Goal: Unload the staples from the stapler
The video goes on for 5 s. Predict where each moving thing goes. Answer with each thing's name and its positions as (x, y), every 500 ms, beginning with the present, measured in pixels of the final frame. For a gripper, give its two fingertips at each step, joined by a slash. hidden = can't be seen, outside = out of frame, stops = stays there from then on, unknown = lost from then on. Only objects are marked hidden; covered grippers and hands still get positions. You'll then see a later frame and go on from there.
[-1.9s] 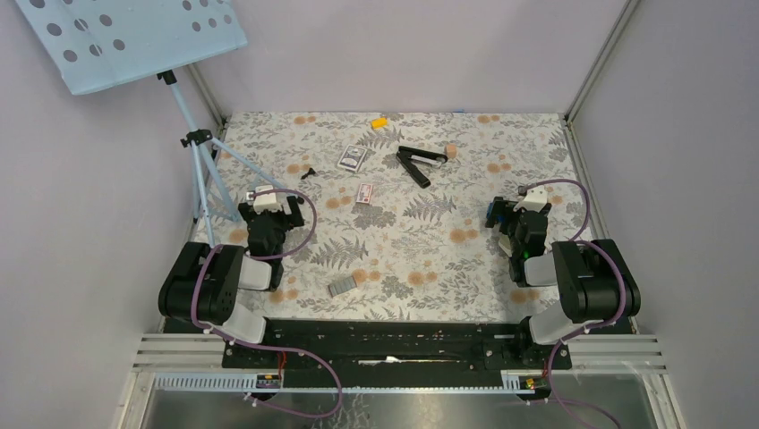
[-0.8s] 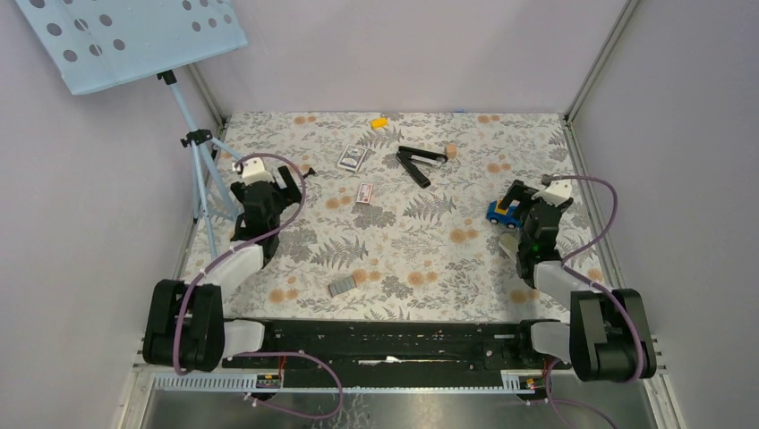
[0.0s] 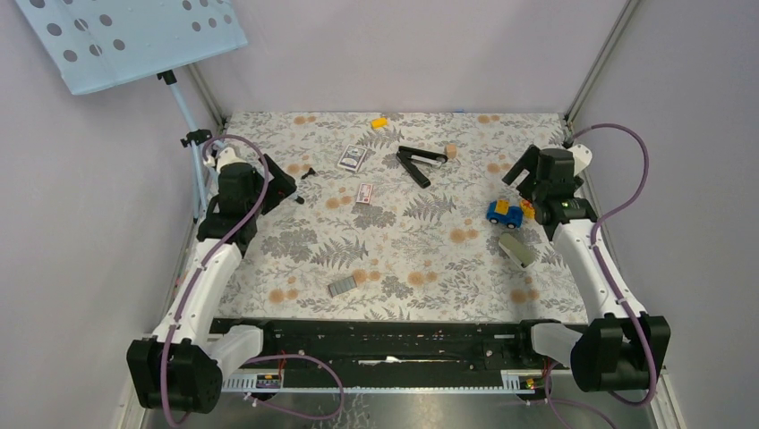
black stapler: (419, 164) (419, 164) (419, 164) (419, 164) (419, 164) (419, 164) (419, 164) (419, 164) (419, 163) (418, 160) (423, 181)
left gripper: (245, 173)/(266, 154) (314, 201)/(322, 173) (330, 195)/(334, 166) stops
right gripper: (504, 180)/(533, 146) (482, 196)/(503, 157) (440, 197)/(447, 158) (426, 167)/(420, 132) (431, 158)/(419, 128) (431, 163)/(416, 138) (429, 160)/(415, 134) (431, 161)/(418, 139) (432, 161)/(424, 145) (431, 163)/(428, 149) (432, 186)/(438, 178)

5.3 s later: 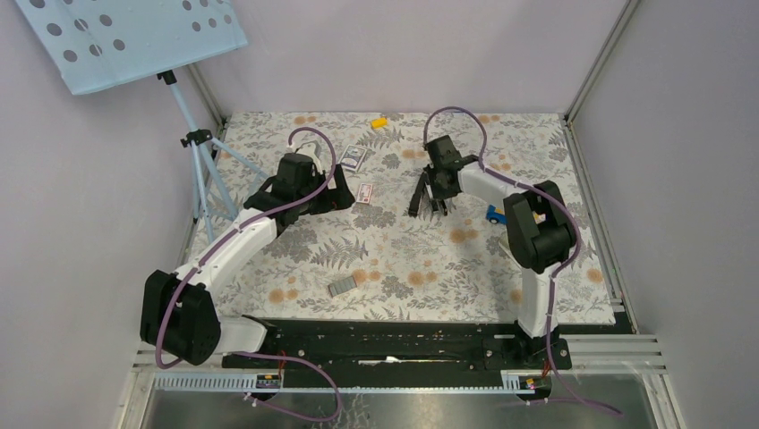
black stapler: (427, 194) (427, 199) (426, 200) (425, 200) (425, 201) (428, 202) (430, 203) (420, 201) (413, 198) (409, 193) (401, 189)
left gripper: (333, 193)/(339, 165) (335, 193)/(339, 164) (336, 193)/(339, 164) (333, 190)/(337, 161) (334, 185)/(335, 156) (357, 190)/(345, 160) (379, 195)/(356, 163) (400, 209)/(379, 173) (405, 216)/(391, 191) (400, 217)/(391, 201) (387, 219)/(381, 206)
right gripper: (433, 199)/(444, 196) (434, 206)/(445, 202) (432, 207)/(444, 203) (431, 206)/(442, 202) (432, 207)/(442, 202) (435, 208)/(442, 198) (438, 210)/(441, 195) (429, 210)/(431, 194) (421, 207)/(424, 193) (418, 205)/(421, 191) (414, 200)/(417, 188)

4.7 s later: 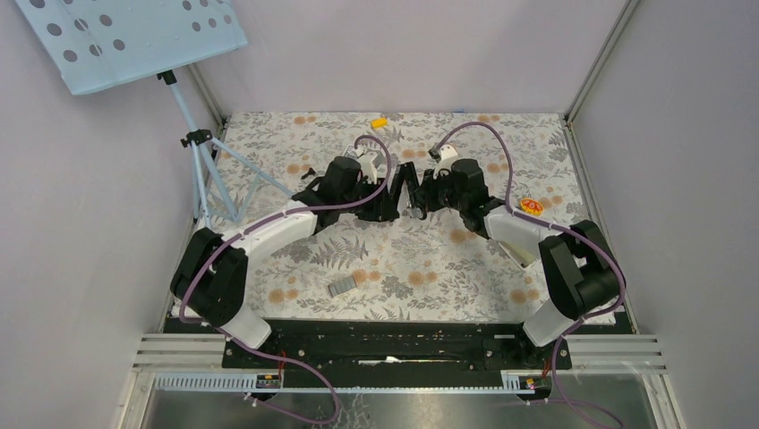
black stapler: (407, 191) (396, 188) (387, 193) (385, 197) (389, 192) (400, 190) (408, 192) (410, 193) (412, 192) (408, 194) (405, 191)
left gripper: (397, 217)/(390, 204) (377, 221)/(373, 208) (362, 231)/(358, 219) (358, 237)/(354, 226) (367, 230)/(362, 218) (388, 221)/(382, 210) (397, 217)/(391, 205) (397, 214)/(391, 202) (395, 211)/(391, 198) (394, 196)/(390, 184) (393, 191)/(389, 179)
right gripper: (417, 205)/(420, 191) (412, 196)/(414, 185) (403, 193)/(405, 183) (400, 198)/(401, 186) (406, 197)/(408, 186) (411, 202)/(413, 190) (416, 208)/(418, 195) (419, 210)/(422, 197) (422, 212)/(425, 197) (421, 211)/(441, 186) (420, 212)/(444, 190)

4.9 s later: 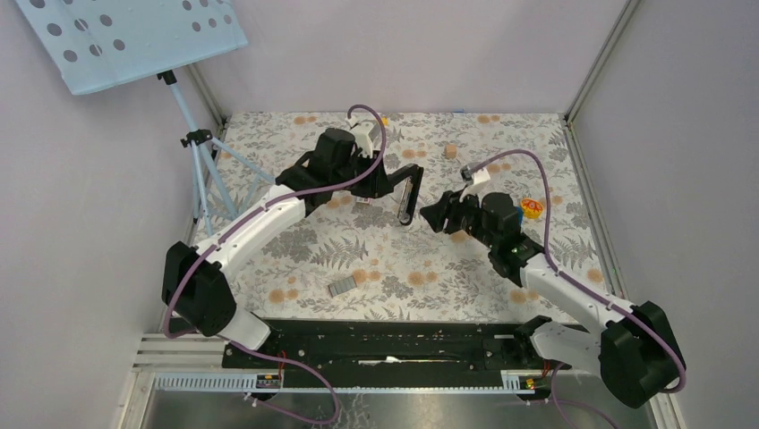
black stapler: (406, 191) (404, 195) (405, 202) (405, 209) (405, 212) (412, 206) (415, 198) (413, 200) (414, 190) (416, 180) (418, 179)
left gripper: (393, 191)/(389, 179) (393, 193)/(390, 181) (393, 197)/(390, 185) (394, 199)/(391, 187) (400, 197)/(389, 168) (395, 195)/(369, 157) (398, 213)/(369, 173) (404, 219)/(375, 180) (408, 228)/(380, 188) (411, 230)/(386, 193) (414, 220)/(388, 186)
right gripper: (420, 212)/(446, 192) (419, 214)/(426, 178) (410, 212)/(419, 180) (405, 208)/(411, 185) (405, 206)/(409, 189) (418, 202)/(418, 187) (423, 191)/(423, 173) (421, 188)/(419, 171) (420, 177)/(420, 161) (417, 163)/(423, 151) (417, 154)/(429, 150)

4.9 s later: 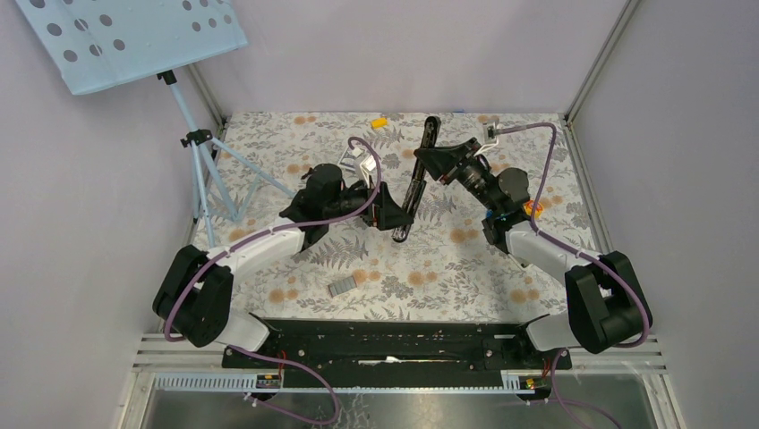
black stapler: (417, 179) (423, 182) (427, 194) (425, 195) (424, 196) (417, 200) (415, 177) (402, 169) (395, 168) stops
left gripper: (414, 220)/(388, 186) (415, 220)/(391, 186) (421, 202)/(400, 172) (420, 202)/(404, 179) (420, 203)/(408, 187) (418, 204)/(409, 192) (417, 181)/(410, 172) (407, 171)/(397, 168) (402, 170)/(389, 170) (402, 174)/(381, 166) (390, 179)/(376, 156)
right gripper: (416, 154)/(428, 149) (423, 155)/(435, 154) (431, 165)/(443, 163) (432, 166)/(444, 165) (432, 167)/(445, 167) (440, 165)/(469, 156) (458, 176)/(495, 160) (466, 192)/(498, 169) (465, 205)/(490, 177) (467, 213)/(483, 181) (473, 222)/(476, 186)

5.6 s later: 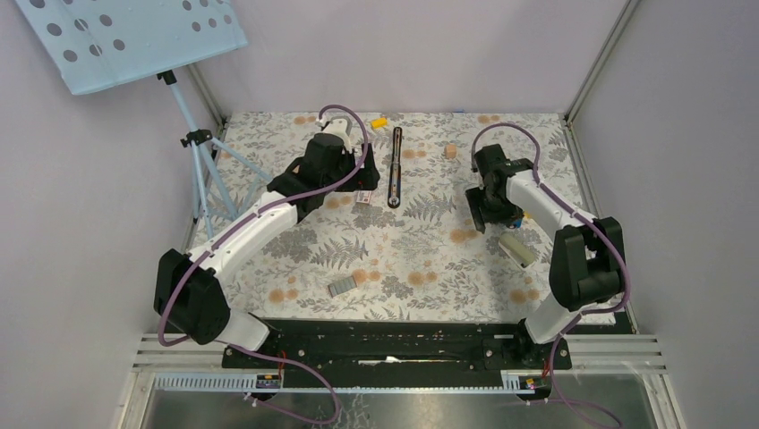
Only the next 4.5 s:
small beige stapler: (516, 250) (516, 250) (503, 249) (458, 232) (443, 225) (446, 227) (446, 227) (443, 220) (438, 201) (432, 193)
left gripper: (377, 186)/(370, 145) (376, 187)/(369, 145) (375, 187)/(368, 145) (372, 186)/(364, 144) (371, 187)/(364, 144) (371, 187)/(364, 145) (370, 187)/(363, 145) (372, 187)/(363, 147) (376, 187)/(363, 152) (368, 173)/(344, 144)
right gripper: (480, 232)/(468, 192) (491, 244)/(504, 223) (489, 244)/(509, 236) (450, 225)/(466, 221) (435, 221)/(453, 219) (438, 226)/(456, 224) (438, 227)/(455, 225) (438, 222)/(452, 217) (436, 208)/(447, 197) (432, 202)/(442, 188)

